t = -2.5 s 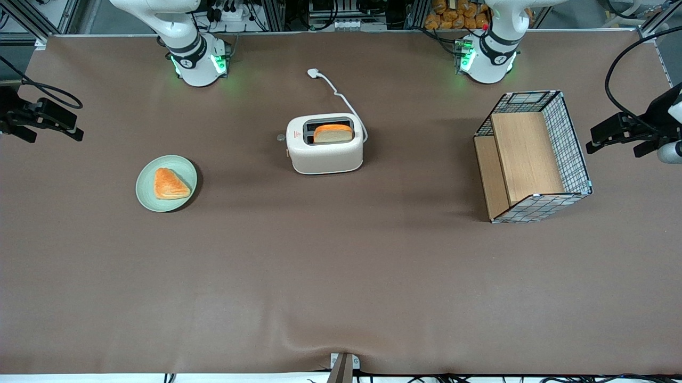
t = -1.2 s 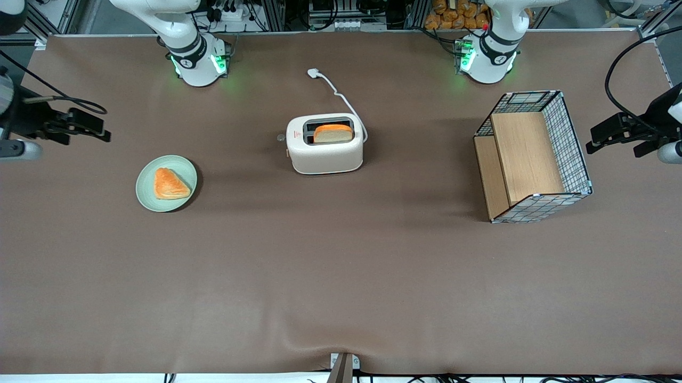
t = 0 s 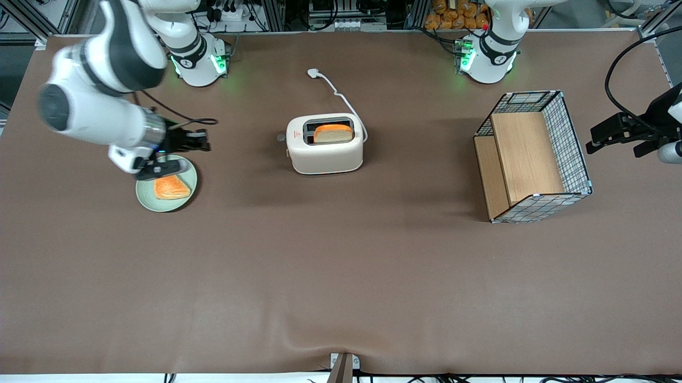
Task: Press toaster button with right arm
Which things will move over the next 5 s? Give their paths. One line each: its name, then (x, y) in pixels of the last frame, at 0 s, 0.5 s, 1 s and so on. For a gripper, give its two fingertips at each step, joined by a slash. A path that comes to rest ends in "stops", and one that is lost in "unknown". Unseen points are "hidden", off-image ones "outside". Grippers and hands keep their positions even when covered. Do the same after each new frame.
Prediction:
gripper: (208, 147)/(208, 147) (257, 139)/(257, 139) (266, 135)/(266, 135) (276, 136)/(276, 136) (281, 138)/(282, 138) (283, 139)/(283, 139) (283, 139)/(283, 139) (283, 139)/(283, 139) (281, 139)/(281, 139) (281, 143)/(281, 142) (283, 147)/(283, 147)

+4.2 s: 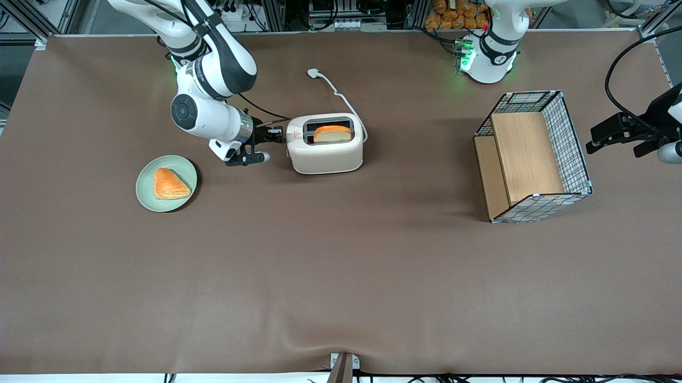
gripper: (280, 140)/(280, 140) (282, 145)/(282, 145) (283, 147)/(283, 147) (283, 148)/(283, 148) (283, 148)/(283, 148) (283, 148)/(283, 148) (283, 148)/(283, 148) (283, 145)/(283, 145) (254, 142)/(268, 140) (184, 152)/(218, 150) (115, 158)/(153, 156)

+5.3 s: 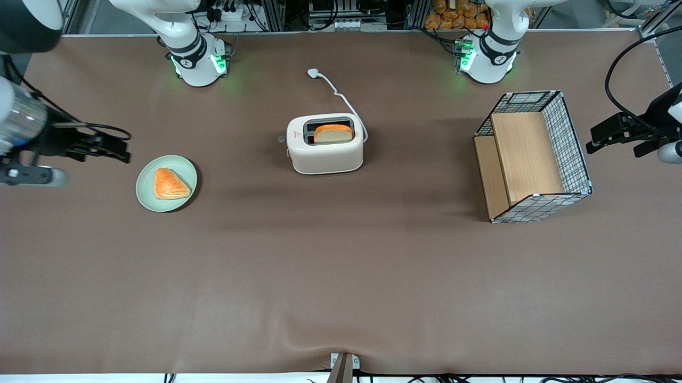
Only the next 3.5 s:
gripper: (86, 158)/(128, 159) (33, 125)/(78, 130) (29, 122)/(75, 127) (13, 123)/(59, 128) (8, 123)/(54, 127) (12, 122)/(57, 127) (15, 132)/(61, 134) (13, 133)/(59, 135)

